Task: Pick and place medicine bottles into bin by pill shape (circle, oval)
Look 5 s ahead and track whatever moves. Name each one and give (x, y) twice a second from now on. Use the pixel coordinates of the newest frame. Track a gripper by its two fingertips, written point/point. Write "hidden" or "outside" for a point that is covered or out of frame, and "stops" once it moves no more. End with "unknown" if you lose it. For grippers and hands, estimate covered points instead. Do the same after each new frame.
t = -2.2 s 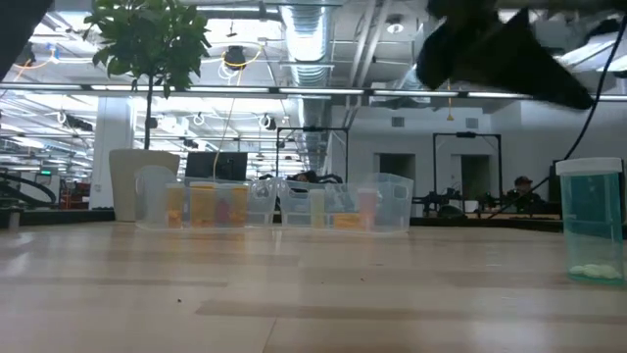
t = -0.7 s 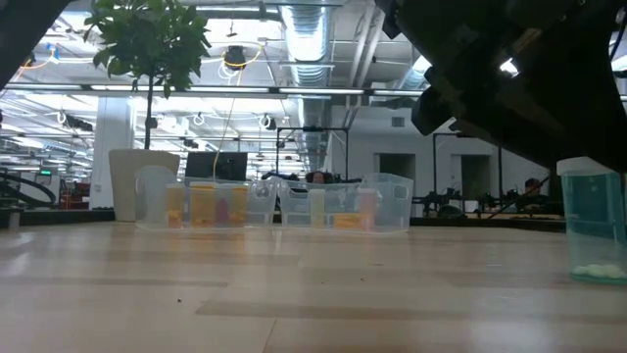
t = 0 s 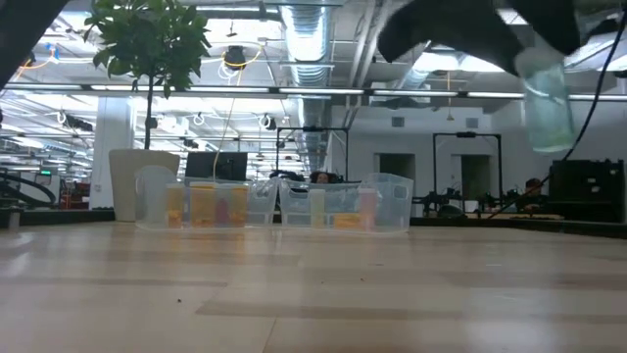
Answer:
teal pill bottle with white cap: (546, 100) (424, 90) (370, 118) (356, 150) (348, 170) (340, 190) (335, 203) stops
robot's left gripper: (542, 73)/(572, 57) (423, 73)/(436, 66) (366, 107)/(375, 105) (349, 129)/(357, 129) (328, 102)/(336, 96) (338, 163)/(347, 161) (332, 185)/(340, 185) (330, 197)/(340, 197) (332, 194)/(347, 194) (337, 162)/(354, 159) (353, 69)/(369, 54)
robot's right gripper: outside outside outside outside outside outside outside outside outside outside (616, 7)/(587, 48)

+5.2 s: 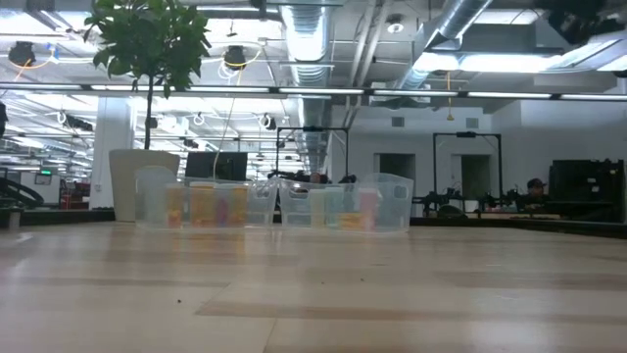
robot's left gripper: outside (223, 25)/(225, 0) (187, 86)/(186, 63) (175, 125)/(176, 108) (175, 130)/(175, 114) (176, 77)/(167, 63) (171, 89)/(164, 78) stops
robot's right gripper: outside/(539, 5) (545, 1)/(534, 26) (505, 59)/(499, 84) (498, 83)/(492, 107) (497, 98)/(491, 118) (513, 67)/(496, 84) (516, 89)/(499, 102) stops

